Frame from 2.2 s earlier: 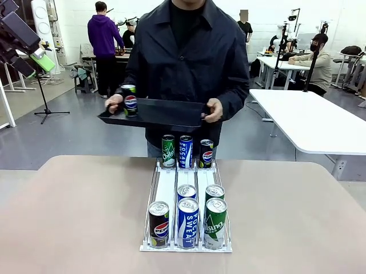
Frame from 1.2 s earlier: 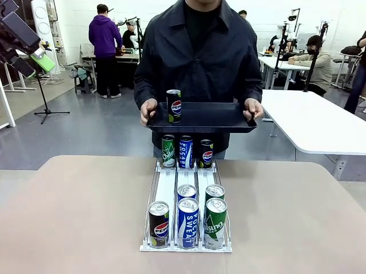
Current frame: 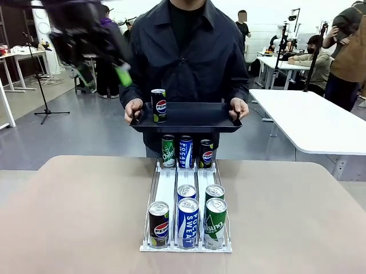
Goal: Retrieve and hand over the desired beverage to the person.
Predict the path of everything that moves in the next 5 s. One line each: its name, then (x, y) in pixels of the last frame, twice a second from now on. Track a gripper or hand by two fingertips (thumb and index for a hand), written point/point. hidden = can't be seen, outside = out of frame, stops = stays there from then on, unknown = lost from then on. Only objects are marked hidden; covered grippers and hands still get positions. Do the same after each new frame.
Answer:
robot's left gripper: (123, 84)/(91, 83) (184, 137)/(144, 134) (201, 151)/(164, 150) (202, 152)/(165, 151) (205, 172)/(170, 173) (203, 193)/(168, 192) (202, 201)/(167, 199) (201, 205)/(166, 204) (203, 207)/(169, 206) (202, 207)/(168, 207) (195, 213)/(178, 213)

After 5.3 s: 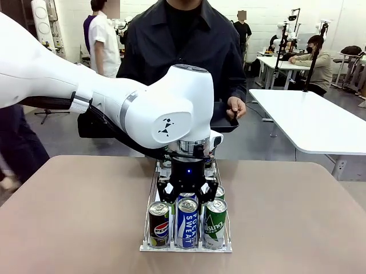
blue Pocari Sweat can: (187, 223) (187, 223) (186, 220) (187, 210) (186, 179) (178, 128) (175, 118) (175, 118) (176, 120) (178, 120) (183, 108)
blue Pocari Sweat can: (186, 208) (186, 208) (187, 209) (187, 215) (187, 223) stops
black Pepsi can: hidden hidden hidden hidden (154, 107) (154, 109) (148, 121) (147, 128) (146, 128) (144, 127) (143, 124)
black serving tray: (183, 118) (182, 118) (182, 118) (181, 119) (181, 118) (182, 121) (180, 135) (180, 142) (180, 143) (179, 142) (177, 138)
hand on the left: outside outside outside outside (124, 115)/(127, 121) (122, 117)/(125, 123) (112, 130)/(115, 137) (108, 138)/(111, 145) (107, 138)/(110, 145) (106, 137)/(109, 144) (105, 134)/(108, 141)
hand on the right: (235, 110)/(237, 118) (235, 111)/(236, 119) (234, 111)/(236, 119) (234, 111)/(236, 119) (234, 110)/(236, 118) (237, 114)/(239, 122) (245, 127)/(247, 135) (248, 134)/(252, 142) (248, 135)/(251, 142) (247, 134)/(250, 142) (245, 131)/(247, 139)
robot's left gripper: (200, 212)/(175, 212) (198, 213)/(178, 213) (198, 215)/(177, 214) (200, 202)/(177, 201) (200, 165)/(173, 164) (191, 109)/(164, 110) (187, 101)/(160, 101) (188, 102)/(161, 102) (188, 102)/(161, 102) (191, 107)/(166, 106) (195, 93)/(173, 92)

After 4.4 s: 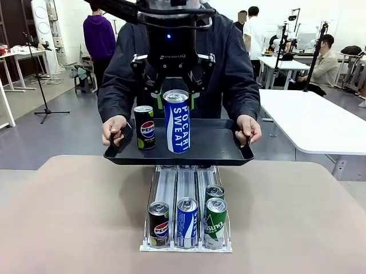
blue Pocari Sweat can: (177, 122) (182, 111) (182, 108) (180, 115) (182, 119) (182, 127) (183, 127) (187, 114) (195, 100) (200, 95) (206, 93)
black Pepsi can: (145, 127) (143, 125) (143, 122) (143, 121) (145, 121) (147, 127) (148, 126) (153, 114) (163, 101) (171, 95) (179, 94)
black serving tray: (179, 142) (177, 139) (176, 137) (177, 135) (178, 136) (179, 140) (180, 140) (184, 127) (192, 115) (198, 109) (203, 107)
hand on the left: (106, 137)/(109, 144) (106, 135)/(108, 142) (106, 132)/(108, 139) (106, 131)/(109, 138) (107, 132)/(110, 138) (110, 136)/(113, 142) (110, 135)/(113, 142) (117, 123)/(120, 129) (129, 110)/(131, 116) (138, 103)/(141, 109) (150, 102)/(152, 108)
hand on the right: (247, 135)/(250, 142) (245, 132)/(248, 140) (244, 129)/(247, 137) (244, 127)/(246, 136) (246, 127)/(248, 136) (245, 134)/(248, 142) (245, 134)/(248, 142) (246, 121)/(249, 129) (249, 108)/(252, 116) (253, 103)/(255, 110) (252, 100)/(254, 107)
robot's left gripper: (190, 107)/(164, 106) (195, 95)/(172, 95) (191, 95)/(170, 95) (191, 101)/(171, 101) (192, 106)/(172, 106) (197, 104)/(170, 105) (199, 101)/(167, 102) (181, 74)/(146, 72) (65, 59)/(43, 62) (48, 65)/(31, 70) (50, 67)/(33, 72)

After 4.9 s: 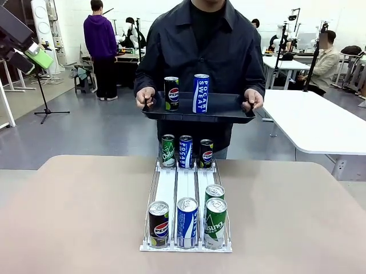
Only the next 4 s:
blue Pocari Sweat can: (201, 94) (229, 91) (257, 88) (285, 96) (312, 112) (321, 121) (324, 122) stops
black Pepsi can: (172, 94) (210, 95) (248, 96) (285, 104) (318, 119) (328, 129) (331, 130) stops
black serving tray: (198, 107) (222, 105) (246, 103) (276, 107) (309, 122) (318, 131) stops
hand on the left: (140, 102)/(143, 107) (189, 104)/(191, 110) (239, 106)/(238, 113) (287, 115)/(287, 120) (322, 131)/(325, 136) (332, 141)/(335, 145) (335, 138)/(337, 145) (318, 132)/(321, 140) (297, 125)/(300, 134)
hand on the right: (252, 102)/(254, 109) (254, 92)/(254, 98) (256, 82)/(253, 87) (271, 90)/(273, 93) (292, 104)/(296, 107) (300, 112)/(303, 116) (301, 114)/(304, 118) (289, 113)/(294, 112) (274, 112)/(281, 106)

